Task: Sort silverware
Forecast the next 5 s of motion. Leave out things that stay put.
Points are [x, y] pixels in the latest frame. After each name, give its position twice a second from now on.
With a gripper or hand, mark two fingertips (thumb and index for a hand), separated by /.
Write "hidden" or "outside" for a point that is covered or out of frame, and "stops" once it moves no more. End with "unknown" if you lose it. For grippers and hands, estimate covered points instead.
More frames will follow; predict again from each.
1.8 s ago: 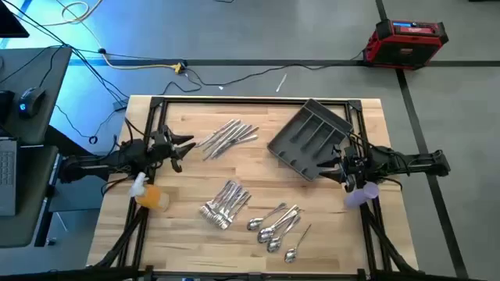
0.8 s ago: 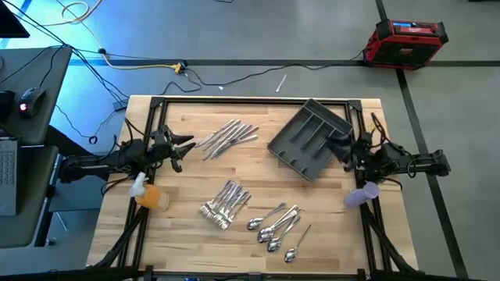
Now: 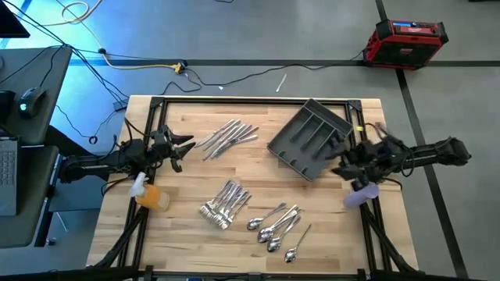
small silver spoon: [266, 217] [266, 217] [266, 217] [265, 216] [264, 204] [269, 173] [296, 137] [293, 130] stops
human hand: outside outside outside outside outside outside outside [318, 278]/[327, 273] [304, 274]/[321, 270] [305, 276]/[326, 273] outside
robot's left gripper: [194, 137]/[195, 142] [194, 138]/[195, 142] [194, 137]/[195, 141] [192, 135]/[193, 139] [192, 135]/[192, 137] [198, 149]/[198, 151] [195, 138]/[196, 140] [197, 142]/[198, 144] [197, 143]/[198, 146] [198, 145]/[198, 147] [198, 149]/[199, 151]
robot's right gripper: [328, 170]/[323, 160] [290, 193]/[287, 185] [269, 220]/[263, 212] [264, 220]/[260, 214] [261, 214]/[261, 214] [266, 174]/[266, 174] [295, 138]/[295, 138] [288, 135]/[288, 135] [289, 131]/[288, 129] [290, 132]/[285, 126] [283, 206]/[277, 199]

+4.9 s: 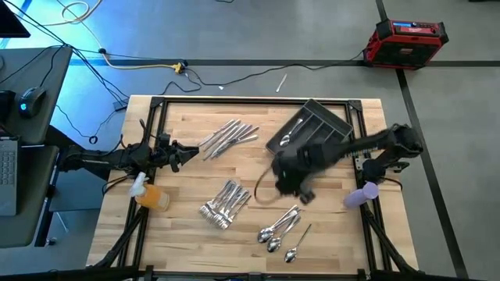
small silver spoon: [283, 234] [282, 234] [282, 233] [281, 231] [281, 220] [281, 210] [274, 204] [272, 204] [273, 204] [274, 201] [274, 198]
small silver spoon: [283, 236] [282, 235] [282, 235] [281, 232] [282, 222] [282, 212] stops
robot's right gripper: [286, 195]/[280, 188] [287, 231]/[281, 224] [284, 234]/[279, 229] [285, 232]/[285, 232] [285, 221]/[285, 220] [276, 210]/[276, 210] [276, 206]/[272, 199] [276, 208]/[272, 202] [273, 207]/[270, 204] [278, 215]/[278, 215] [273, 205]/[273, 205]

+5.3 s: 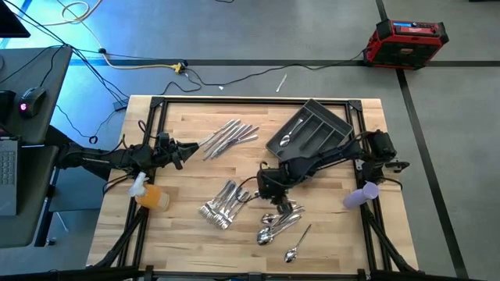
small silver spoon: [274, 197] [274, 194] [278, 172] [290, 132] stops
robot's right gripper: [271, 203]/[269, 198] [272, 200]/[271, 197] [273, 175]/[273, 175] [288, 131]/[288, 131] [293, 128]/[291, 127] [293, 135]/[288, 128] [282, 209]/[276, 202] [281, 216]/[278, 212] [282, 215]/[282, 215] [274, 215]/[273, 215] [273, 210]/[270, 206]

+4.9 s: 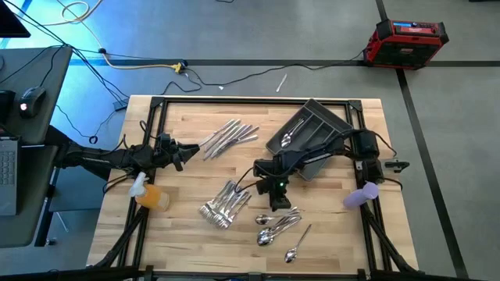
small silver spoon: [276, 218] [276, 219] [276, 220] [279, 206] [278, 205] [277, 205] [277, 205] [278, 205] [277, 205] stops
large silver spoon: [277, 226] [277, 226] [276, 224] [278, 212] [279, 215] [279, 215] [279, 215] [279, 218] [279, 222] [280, 226] [280, 228]
large silver spoon: [277, 224] [277, 224] [273, 224] [275, 207] [271, 209] [270, 209] [270, 210] [271, 211] [271, 213] stops
robot's right gripper: [272, 211]/[271, 207] [277, 222]/[273, 217] [276, 215]/[276, 214] [278, 210]/[278, 210] [277, 207]/[274, 201] [285, 206]/[284, 200] [287, 206]/[286, 203] [293, 204]/[293, 204] [286, 182]/[286, 182] [283, 207]/[283, 207] [279, 201]/[278, 198]

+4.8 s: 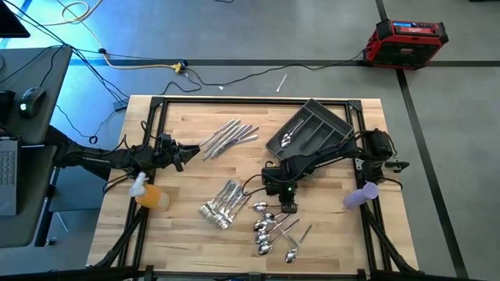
small silver spoon: [274, 206] [273, 204] [271, 201] [272, 188] [282, 146] [292, 132] stops
large silver spoon: [280, 228] [280, 228] [280, 228] [280, 228] [280, 228] [280, 228] [280, 228] [280, 228] [280, 228] [280, 227] [281, 218]
robot's right gripper: [282, 204]/[282, 204] [271, 205]/[270, 197] [266, 205]/[266, 200] [265, 191]/[265, 191] [282, 139]/[282, 139] [289, 131]/[288, 130] [290, 138]/[288, 132] [283, 204]/[284, 198] [275, 226]/[277, 215] [273, 225]/[276, 216] [275, 218]/[275, 218]

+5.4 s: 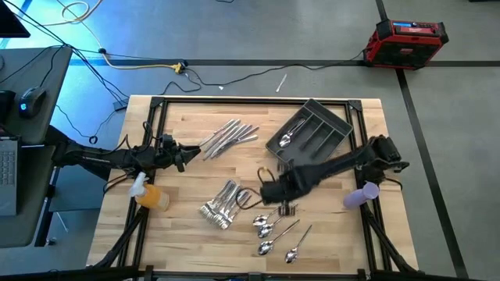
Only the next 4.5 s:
large silver spoon: [280, 193] [286, 142] [292, 130] [292, 132] [292, 132] [292, 132] [292, 133] [292, 133] [289, 136] [287, 137]
human hand: outside [322, 279]/[330, 276] [315, 277]/[323, 274] [304, 277]/[315, 275] outside outside outside outside outside [305, 277]/[316, 279]
robot's right gripper: [279, 190]/[279, 190] [292, 137]/[292, 137] [291, 135]/[291, 135] [290, 131]/[289, 130] [290, 137]/[285, 131] [284, 140]/[281, 134] [283, 139]/[282, 133] [282, 138]/[282, 138] [290, 137]/[290, 137] [284, 135]/[284, 135]

